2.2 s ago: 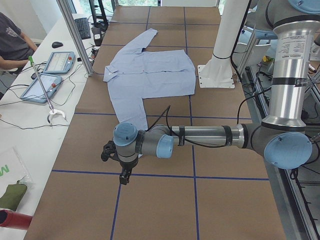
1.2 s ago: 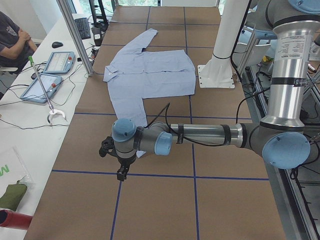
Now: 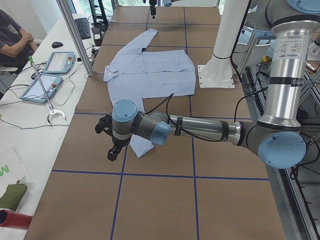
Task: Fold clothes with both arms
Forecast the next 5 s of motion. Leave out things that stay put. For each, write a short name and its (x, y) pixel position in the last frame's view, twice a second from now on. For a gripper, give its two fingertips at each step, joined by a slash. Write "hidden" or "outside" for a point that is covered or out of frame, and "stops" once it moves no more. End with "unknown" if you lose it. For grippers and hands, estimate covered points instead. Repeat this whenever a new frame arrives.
robot's left gripper: (114, 158)/(125, 144) (114, 156)/(125, 142) (114, 155)/(125, 141) (115, 153)/(126, 139) stops
robot's right gripper: (154, 20)/(153, 16) (152, 27)/(151, 24) (151, 29)/(150, 26) (150, 30)/(149, 28) (150, 31)/(149, 28) (151, 31)/(150, 29) (151, 31)/(150, 29) (151, 30)/(151, 30) (151, 31)/(151, 30) (150, 30)/(150, 30) (148, 28)/(148, 27)

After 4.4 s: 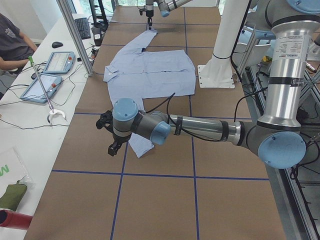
robot's left gripper: (115, 153)/(126, 139) (114, 152)/(125, 138) (113, 151)/(125, 138) (113, 151)/(125, 137) (113, 152)/(125, 138) (114, 152)/(125, 138) (114, 152)/(125, 138) (113, 152)/(125, 138) (114, 152)/(125, 138) (115, 151)/(125, 137) (122, 146)/(128, 131)
robot's right gripper: (151, 30)/(151, 30) (149, 28)/(148, 28) (143, 25)/(143, 25) (137, 30)/(137, 30) (132, 39)/(132, 39) (129, 49)/(129, 49) (129, 59)/(129, 59) (129, 70)/(129, 70) (129, 75)/(129, 73) (130, 74)/(131, 69) (134, 60)/(135, 55)

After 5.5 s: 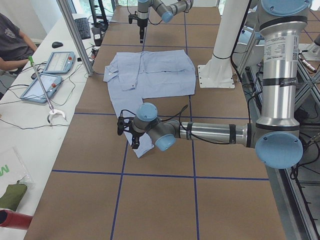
robot's left gripper: (133, 146)/(133, 130) (141, 151)/(139, 137) (146, 152)/(144, 141) (147, 152)/(146, 144) (147, 155)/(145, 148) (146, 155)/(145, 148) (146, 155)/(144, 149) (146, 153)/(145, 148) stops
robot's right gripper: (142, 44)/(142, 38) (149, 33)/(148, 27) stops

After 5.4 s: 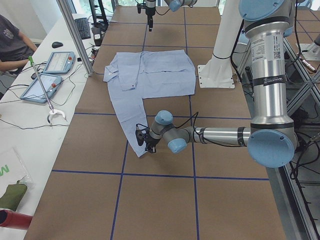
light blue long-sleeved shirt: (146, 84) (146, 83) (147, 81) (148, 79) (149, 76) stops
robot's left gripper: (146, 150)/(146, 150) (146, 136)/(146, 135) (139, 109)/(139, 109) (135, 74)/(135, 74) (132, 56)/(132, 56) (129, 50)/(129, 50) (128, 46)/(127, 46) (126, 46)/(126, 46) (128, 45)/(128, 44) (130, 48)/(130, 48) (133, 53)/(133, 53)

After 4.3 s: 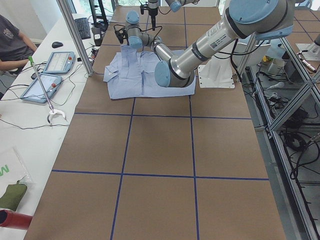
robot's left gripper: (129, 45)/(129, 45) (131, 52)/(131, 52) (135, 53)/(134, 52) (140, 57)/(136, 48) (142, 66)/(138, 56) (148, 70)/(146, 59) (151, 70)/(148, 59) stops
robot's right gripper: (154, 31)/(154, 25) (154, 31)/(153, 25) (153, 30)/(153, 24) (153, 30)/(153, 24) (155, 35)/(155, 30) (163, 44)/(163, 39) (172, 49)/(172, 44) (177, 51)/(177, 46) (180, 52)/(180, 46) (181, 52)/(181, 47) (182, 53)/(182, 49)

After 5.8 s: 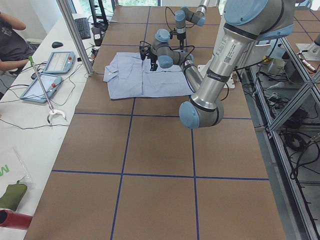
robot's left gripper: (151, 71)/(149, 60) (151, 71)/(149, 59) (151, 70)/(149, 59) (151, 70)/(149, 59) (151, 71)/(149, 60) (158, 76)/(156, 66) (181, 89)/(177, 79) (192, 94)/(187, 85) (193, 95)/(188, 87) (191, 96)/(187, 88) (190, 97)/(187, 89)
robot's right gripper: (182, 53)/(182, 50) (182, 53)/(183, 50) (183, 53)/(183, 50) (183, 52)/(183, 51) (182, 52)/(182, 52) (182, 51)/(182, 51) (180, 49)/(180, 49) (178, 48)/(178, 48) stops

